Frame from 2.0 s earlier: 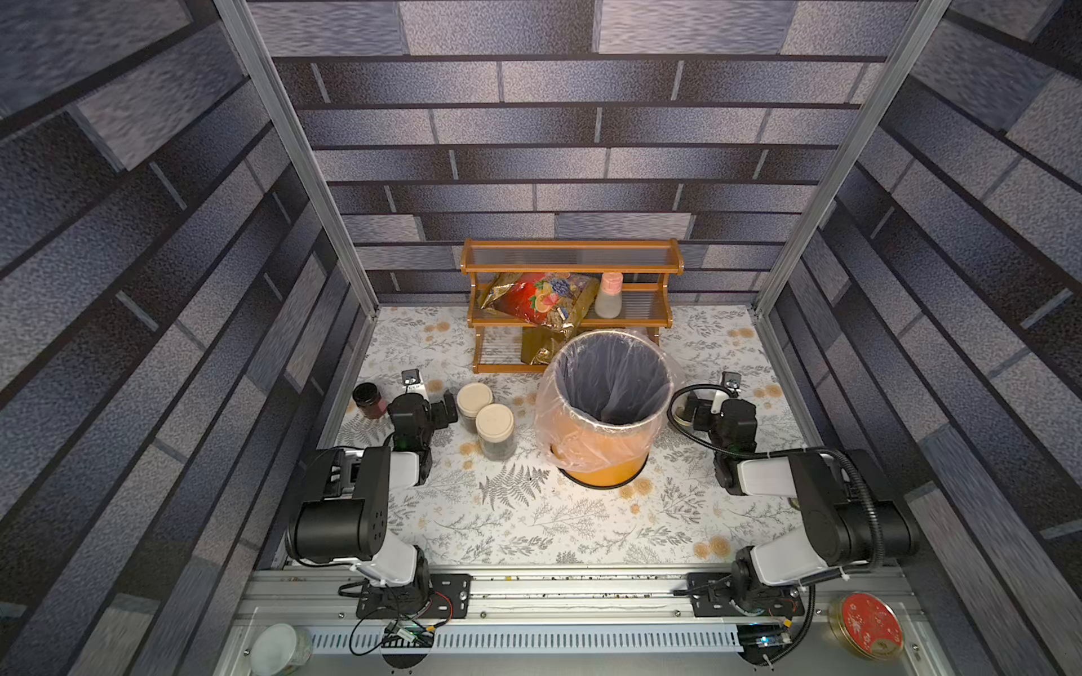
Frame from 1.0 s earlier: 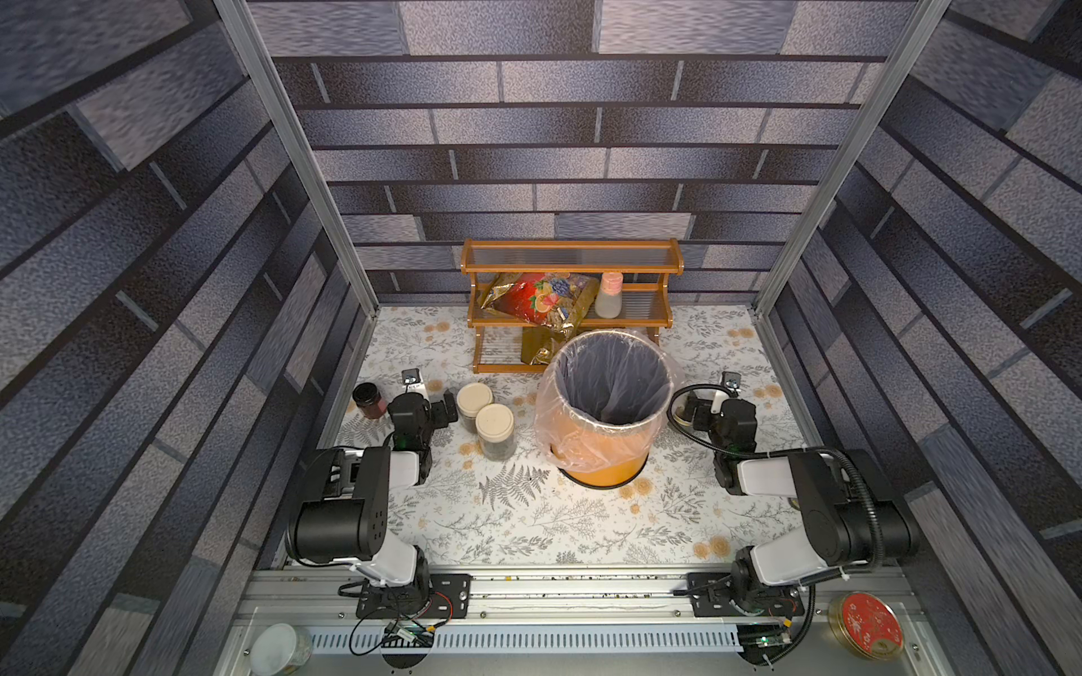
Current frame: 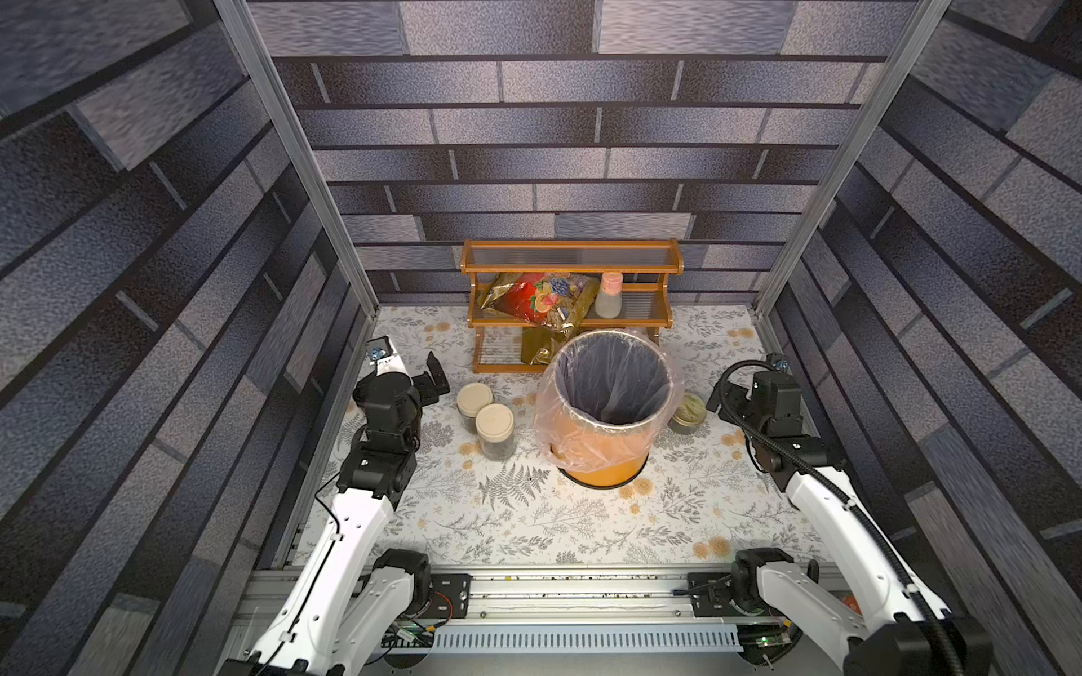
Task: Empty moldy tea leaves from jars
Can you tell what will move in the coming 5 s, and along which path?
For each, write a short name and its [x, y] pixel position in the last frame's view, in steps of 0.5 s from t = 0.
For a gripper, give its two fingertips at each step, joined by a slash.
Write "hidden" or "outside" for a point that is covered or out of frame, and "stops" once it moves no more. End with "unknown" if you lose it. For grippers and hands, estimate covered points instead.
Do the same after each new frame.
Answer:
glass jar with tea leaves: [686, 412] [686, 412] [686, 412] [685, 412] [685, 409] [693, 394] [707, 370] [701, 343] [659, 333] [628, 328] [618, 320]
gold jar lid: [690, 407] [690, 407] [690, 407] [688, 407] [688, 404] [698, 389] [715, 365] [715, 337] [677, 327] [645, 321] [635, 313]
left gripper: [382, 355]/[431, 352] [402, 371]/[448, 369] [422, 387]/[465, 387] [429, 393]/[470, 393] [431, 394]/[471, 394] [435, 379]/[480, 379] [473, 354]/[518, 365] [533, 349]/[561, 399] [560, 326]/[580, 385] [582, 303]/[601, 364] [599, 290]/[617, 351]
right gripper: [713, 387]/[751, 379] [694, 402]/[721, 389] [675, 418]/[692, 399] [671, 417]/[684, 395] [674, 411]/[684, 391] [679, 398]/[687, 374] [693, 377]/[703, 353] [690, 350]/[703, 333] [656, 339]/[668, 325] [630, 329]/[640, 316] [619, 320]/[630, 309]

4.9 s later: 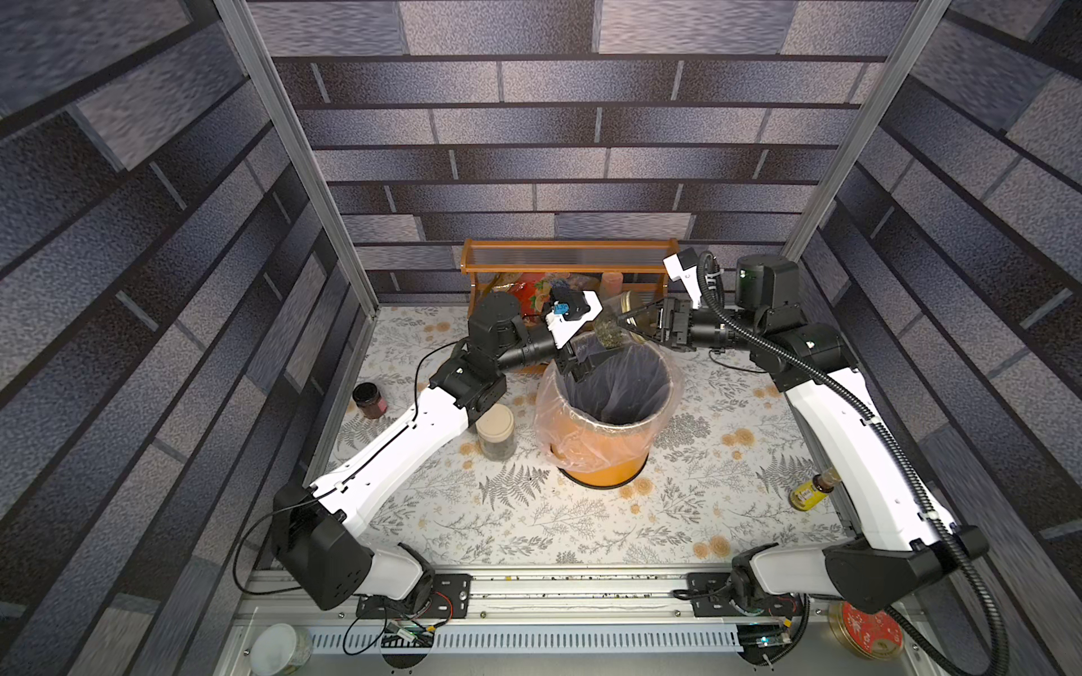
glass jar with tea leaves: [619, 321] [615, 318] [615, 318] [619, 318] [604, 313] [614, 304] [615, 301] [615, 296] [622, 296] stops
gold jar lid: [636, 314] [631, 309] [631, 309] [636, 309] [619, 303] [632, 296] [634, 292] [636, 287] [642, 289] [641, 296] [638, 297]
left gripper: [598, 291]/[615, 352] [604, 287]/[622, 346] [604, 287]/[622, 346] [610, 294]/[627, 345] [602, 297]/[626, 335] [602, 286]/[629, 324] [604, 281]/[629, 319] [604, 277]/[629, 316] [610, 277]/[636, 316] [613, 283]/[638, 323] [619, 291]/[638, 327]
right gripper: [620, 321]/[631, 309] [615, 316]/[627, 306] [615, 316]/[627, 306] [619, 316]/[631, 306] [624, 323]/[636, 311] [636, 301]/[644, 286] [636, 291]/[641, 269] [636, 286]/[641, 267] [639, 287]/[641, 267] [635, 292]/[641, 275] [623, 292]/[634, 283]

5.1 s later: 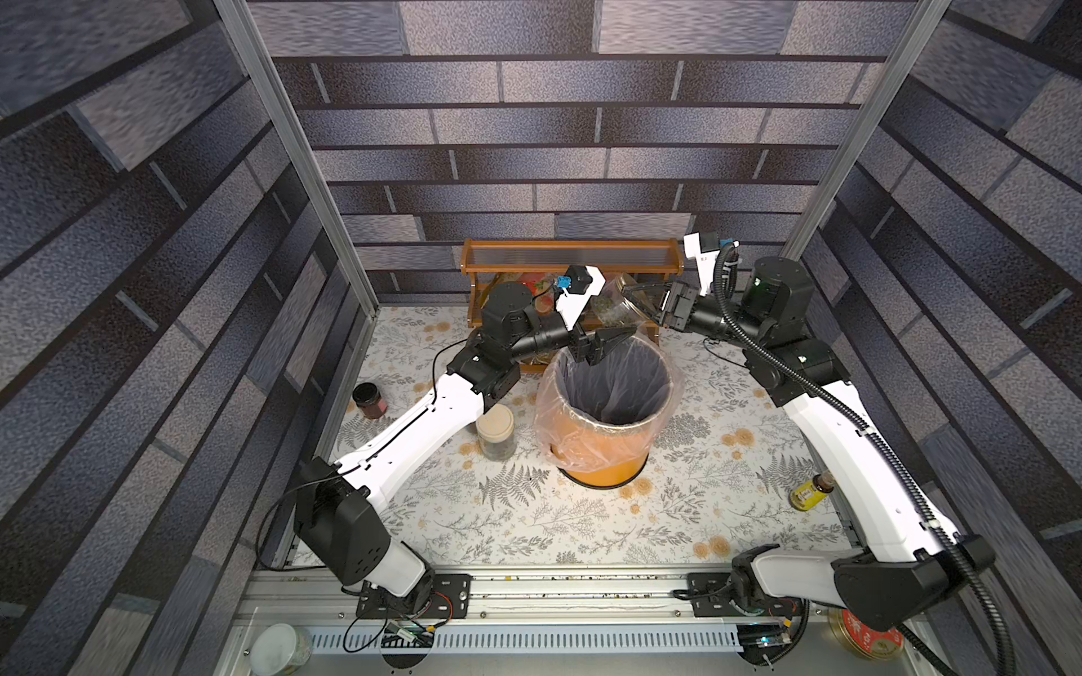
glass jar with tea leaves: [620, 304] [615, 296] [600, 277] [601, 283] [615, 294] [619, 296] [622, 296] [623, 294] [625, 292] stops
gold jar lid: [637, 297] [631, 287] [614, 265] [615, 273] [631, 284] [637, 287] [641, 287] [642, 285] [643, 283] stops
left gripper: [620, 292]/[637, 328] [617, 294]/[629, 319] [607, 284]/[617, 296] [605, 282]/[619, 302] [609, 277]/[632, 313] [605, 277]/[632, 314] [609, 275]/[636, 314] [611, 271]/[638, 311] [614, 266]/[640, 308] stops
right gripper: [620, 292]/[632, 284] [617, 287]/[629, 279] [614, 306]/[624, 297] [627, 304]/[636, 294] [639, 291]/[644, 275] [646, 289]/[642, 265] [639, 287]/[637, 267] [641, 289]/[634, 265] [643, 290]/[631, 263] stops

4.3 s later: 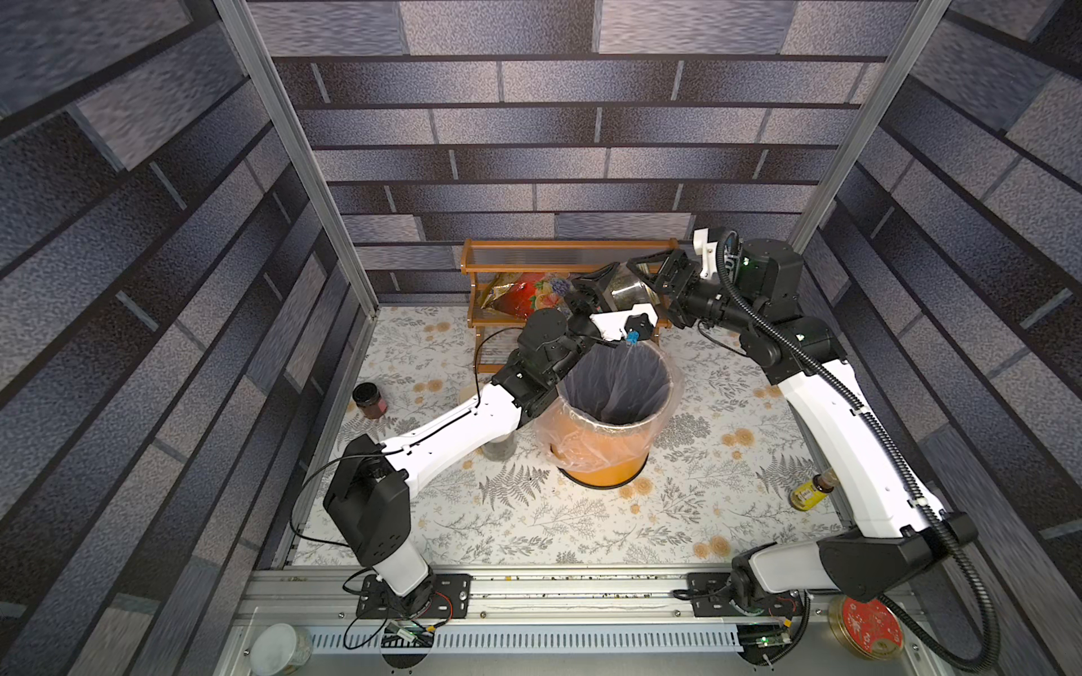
glass jar with tea leaves: [626, 291] [626, 286] [626, 282] [626, 277] [623, 281] [621, 284] [619, 287] [617, 289] [613, 282] [608, 274] [604, 264]
gold jar lid: [644, 282] [644, 278] [644, 274] [644, 270] [641, 273] [638, 276] [636, 279] [633, 279] [628, 272] [622, 262] [617, 253]
left gripper: [615, 264]/[641, 306] [614, 260]/[640, 304] [612, 257]/[639, 301] [610, 253]/[637, 299] [610, 258]/[637, 302] [609, 263]/[636, 305] [609, 267]/[636, 308] [614, 274]/[636, 309] [611, 274]/[628, 302] [606, 273]/[618, 293] [603, 270]/[611, 283]
right gripper: [644, 291]/[629, 262] [647, 288]/[631, 257] [650, 285]/[632, 253] [653, 282]/[634, 248] [649, 284]/[632, 252] [645, 286]/[629, 255] [641, 287]/[627, 259] [637, 284]/[624, 261] [630, 276]/[623, 255] [623, 266]/[621, 247] [614, 255]/[620, 237]

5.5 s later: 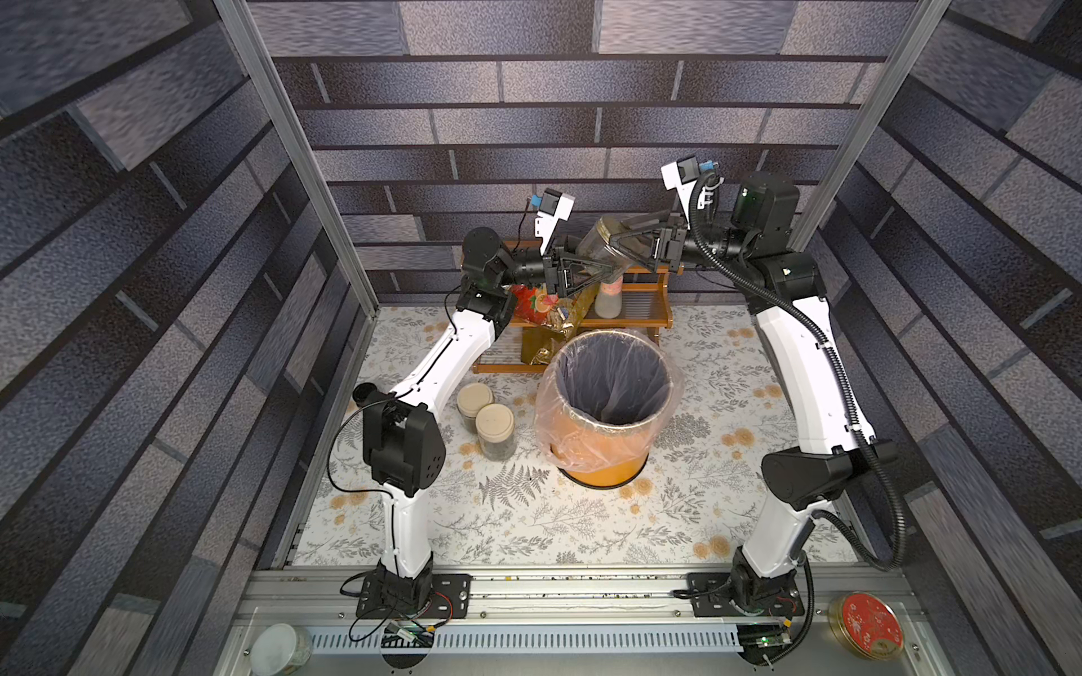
glass jar with tea leaves: [602, 248] [603, 248] [604, 248] [604, 249] [600, 249] [593, 251] [581, 261] [574, 280] [574, 298] [564, 307] [557, 319]
gold jar lid: [615, 237] [617, 237] [617, 237] [618, 238] [630, 235] [644, 236] [666, 274] [700, 347] [712, 393] [703, 413] [697, 423]
left gripper: [604, 255]/[614, 267] [605, 255]/[615, 267] [605, 255]/[615, 267] [605, 256]/[615, 268] [601, 256]/[611, 268] [593, 259]/[603, 270] [583, 270]/[593, 282] [579, 292]/[590, 302] [578, 314]/[590, 324] [568, 325]/[582, 335] [563, 337]/[576, 347]
right gripper: [609, 240]/[622, 221] [610, 240]/[622, 220] [610, 240]/[622, 220] [611, 239]/[622, 221] [622, 235]/[632, 220] [636, 235]/[645, 223] [653, 272]/[661, 263] [681, 343]/[690, 334] [694, 389]/[704, 377] [687, 415]/[699, 399] [679, 423]/[692, 404]

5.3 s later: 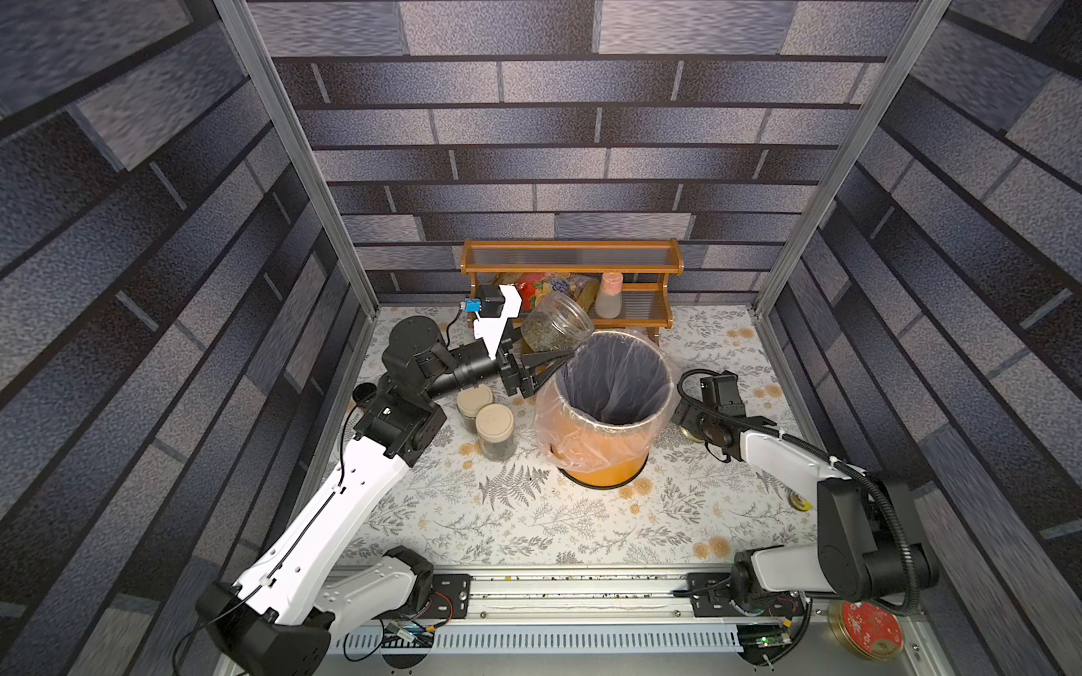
glass jar with tea leaves: [555, 328] [565, 314] [587, 309] [609, 305] [626, 311] [636, 313] [637, 309] [636, 299] [637, 286] stops
left gripper: [561, 345]/[573, 355] [571, 331]/[585, 341] [593, 322]/[605, 333] [614, 315]/[624, 328] [629, 317]/[642, 336] [640, 316]/[653, 341] [638, 308]/[653, 339] [630, 287]/[656, 329] [626, 258]/[661, 310] stops
right gripper: [673, 421]/[688, 401] [686, 401]/[707, 377] [672, 363]/[689, 350] [658, 330]/[672, 325] [644, 315]/[656, 311] [634, 304]/[646, 301] [631, 297]/[644, 293] [634, 284]/[646, 279] [637, 272]/[650, 265] stops

